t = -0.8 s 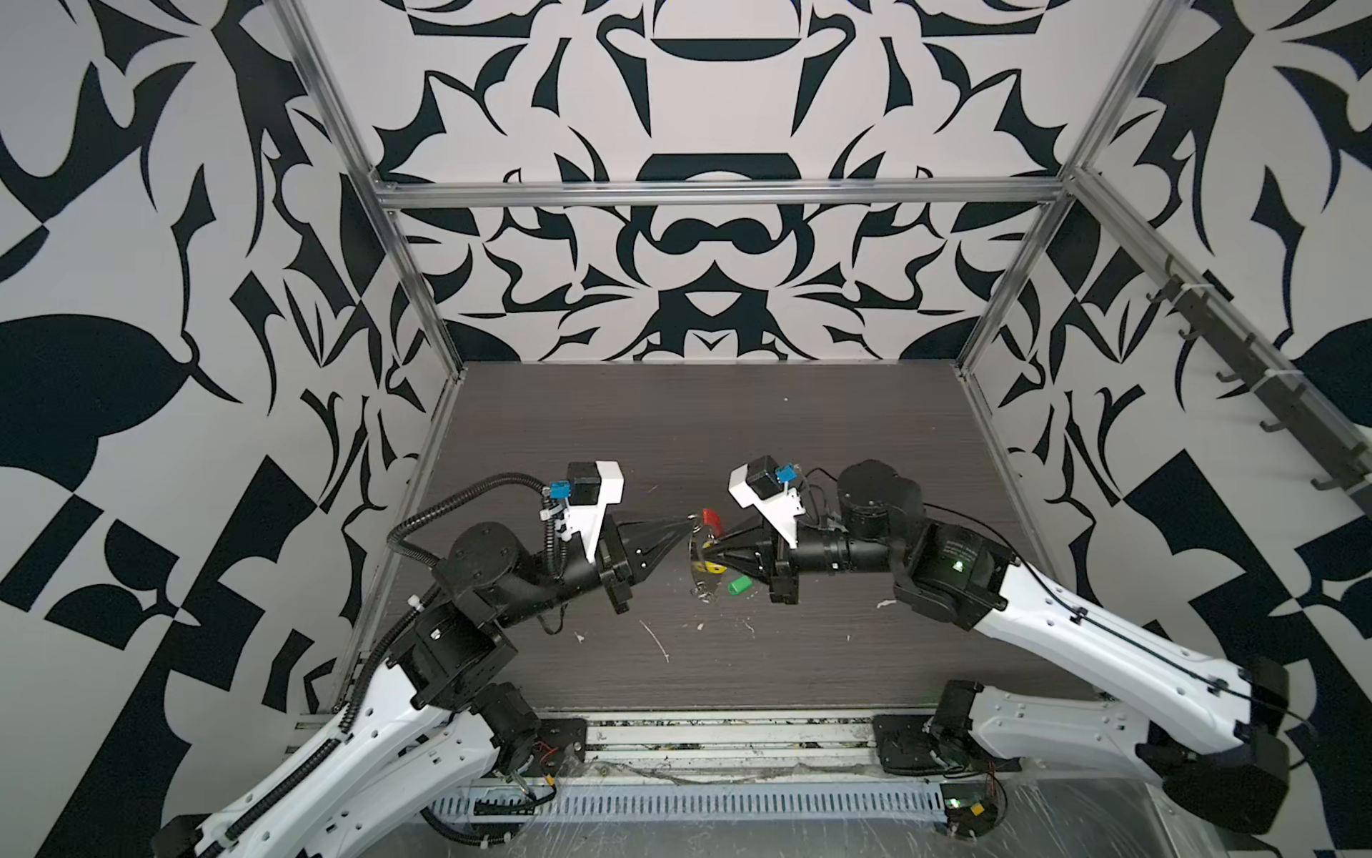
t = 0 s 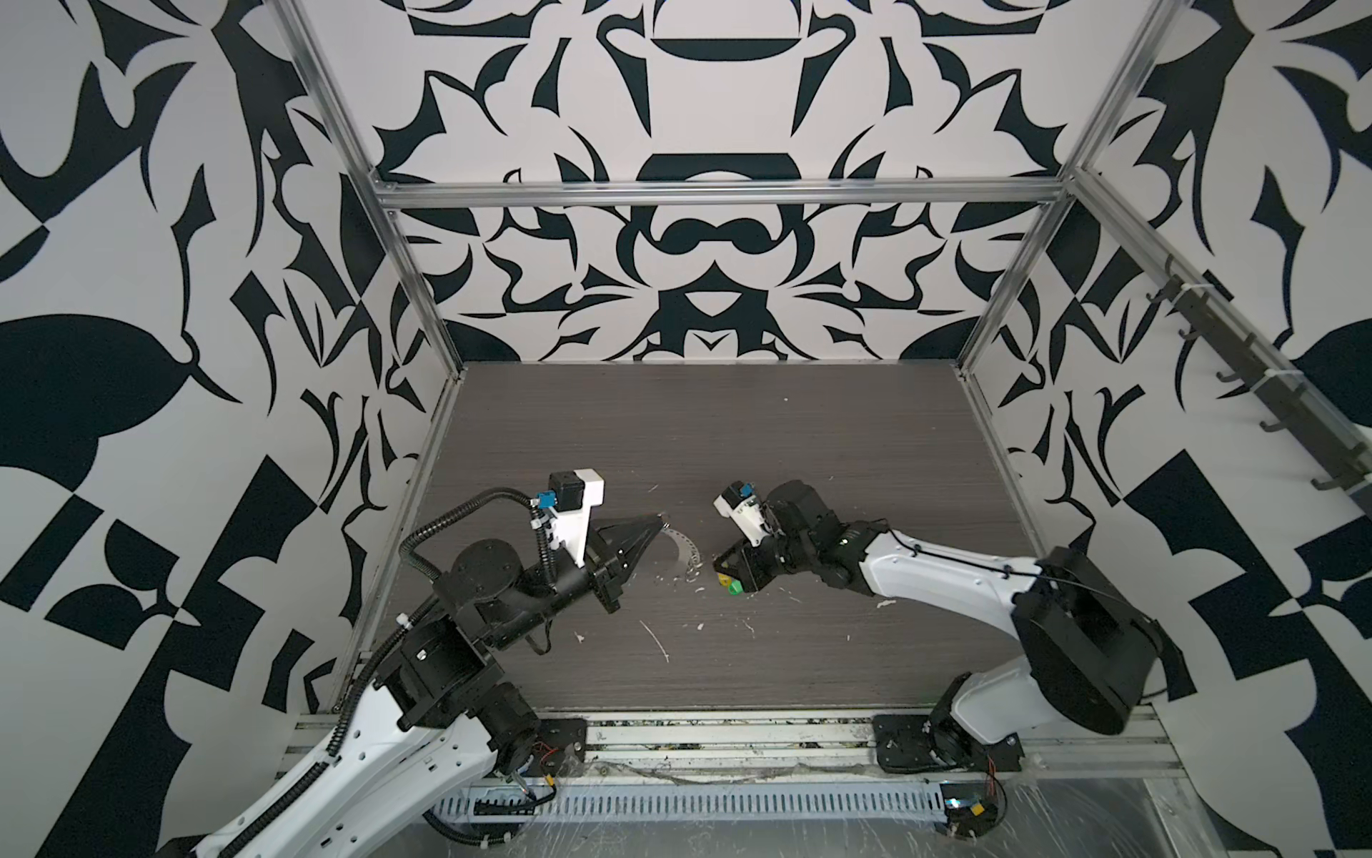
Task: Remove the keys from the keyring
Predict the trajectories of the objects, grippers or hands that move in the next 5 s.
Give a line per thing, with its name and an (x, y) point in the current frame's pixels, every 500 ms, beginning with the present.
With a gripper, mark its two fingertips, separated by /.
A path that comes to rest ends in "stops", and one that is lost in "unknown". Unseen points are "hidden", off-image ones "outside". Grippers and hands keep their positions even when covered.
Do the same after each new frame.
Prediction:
large metal keyring with red handle: (671, 553) (669, 555) (671, 554) (678, 547) (683, 540) (658, 548) (637, 599) stops
robot's left gripper: (661, 520)/(662, 521) (665, 522)/(665, 522) (666, 521)/(667, 522) (674, 516)/(674, 516) (678, 508)/(678, 509) (648, 479)/(694, 514) (633, 472)/(681, 511) (636, 475)/(685, 513) (631, 462)/(689, 487) (535, 448)/(594, 439) (473, 490)/(528, 472)
robot's right gripper: (715, 567)/(716, 566) (704, 582)/(716, 574) (710, 544)/(729, 531) (697, 538)/(714, 507) (686, 537)/(693, 525) (682, 538)/(682, 537) (645, 585)/(645, 585) (649, 560)/(674, 541) (713, 519)/(745, 500) (762, 506)/(817, 491) (790, 493)/(848, 485)

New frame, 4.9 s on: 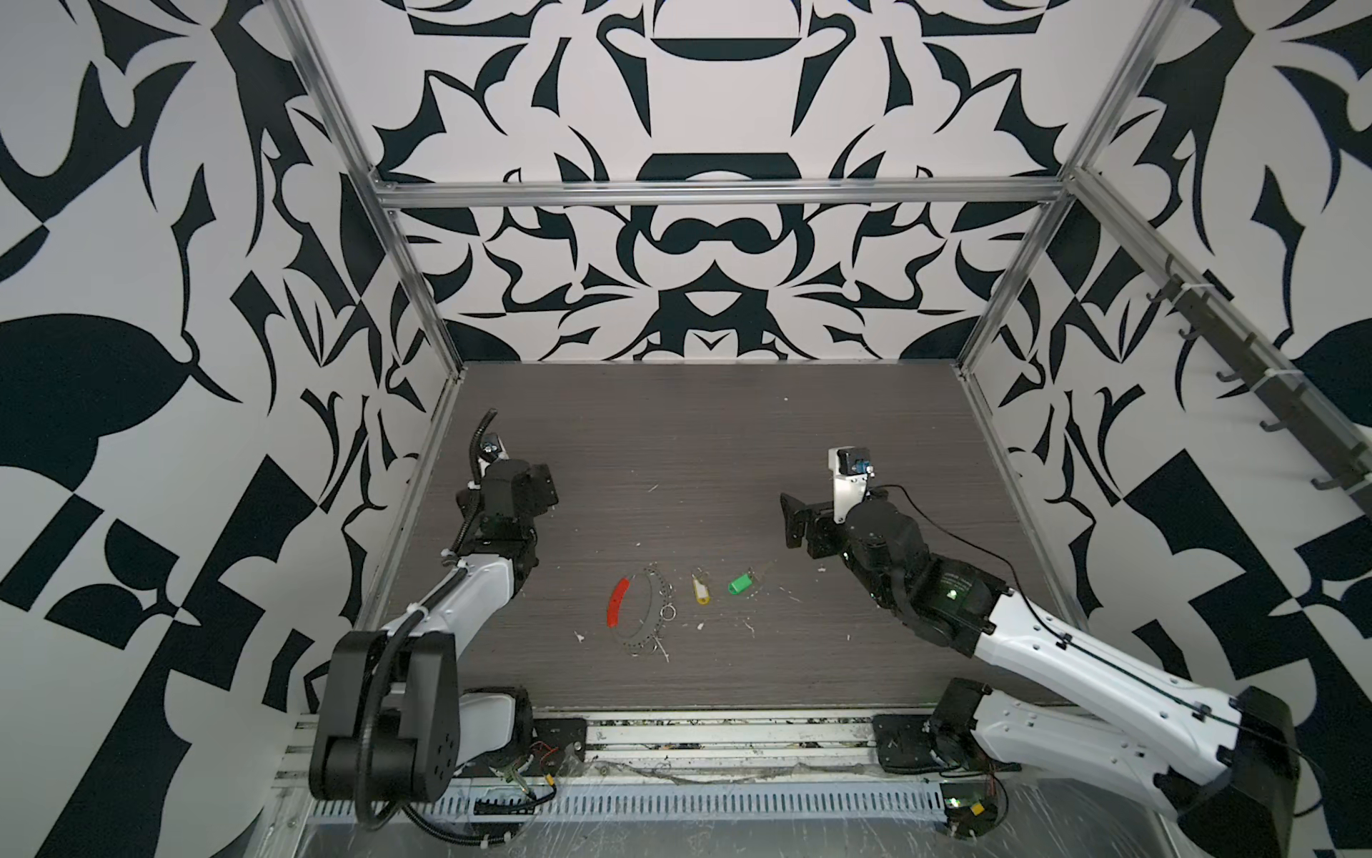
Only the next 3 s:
robot's right gripper: (785, 496)/(843, 487) (811, 490)/(870, 483) (847, 472)/(909, 473) (881, 504)/(937, 509) (877, 492)/(931, 498) stops

